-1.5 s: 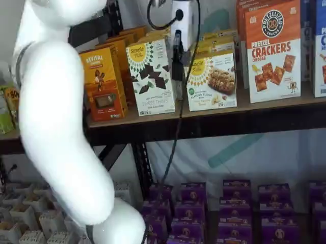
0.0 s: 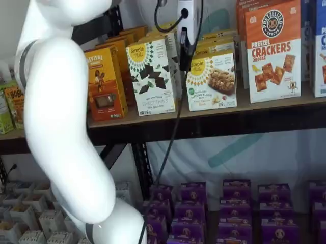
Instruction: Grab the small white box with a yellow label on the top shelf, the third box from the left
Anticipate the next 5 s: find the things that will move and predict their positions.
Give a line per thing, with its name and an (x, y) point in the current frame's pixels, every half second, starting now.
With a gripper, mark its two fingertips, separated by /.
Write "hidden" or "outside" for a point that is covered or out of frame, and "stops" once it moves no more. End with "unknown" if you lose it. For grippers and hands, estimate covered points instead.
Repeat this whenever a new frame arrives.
white and yellow almond flour bar box: (210, 81) (210, 81) (210, 81) (210, 81) (210, 81) (210, 81) (210, 81) (210, 81) (210, 81) (209, 81) (198, 87)
gripper: (185, 69)/(191, 52) (191, 76)/(196, 60) (193, 77)/(197, 64) (195, 79)/(199, 65) (197, 79)/(201, 65) (196, 78)/(200, 65) (195, 78)/(198, 68) (195, 77)/(198, 69) (196, 77)/(198, 70) (195, 76)/(197, 70) (188, 77)/(190, 71)

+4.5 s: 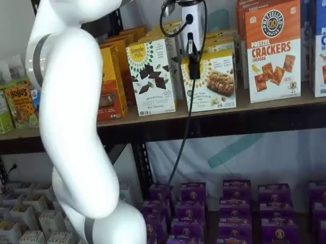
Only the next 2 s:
white and yellow almond flour bar box: (209, 81) (198, 87) (188, 93) (178, 100) (173, 106)
gripper: (195, 76)/(197, 70) (188, 77)/(190, 71) (175, 84)/(178, 78) (162, 94)/(166, 88) (155, 101)/(159, 96)

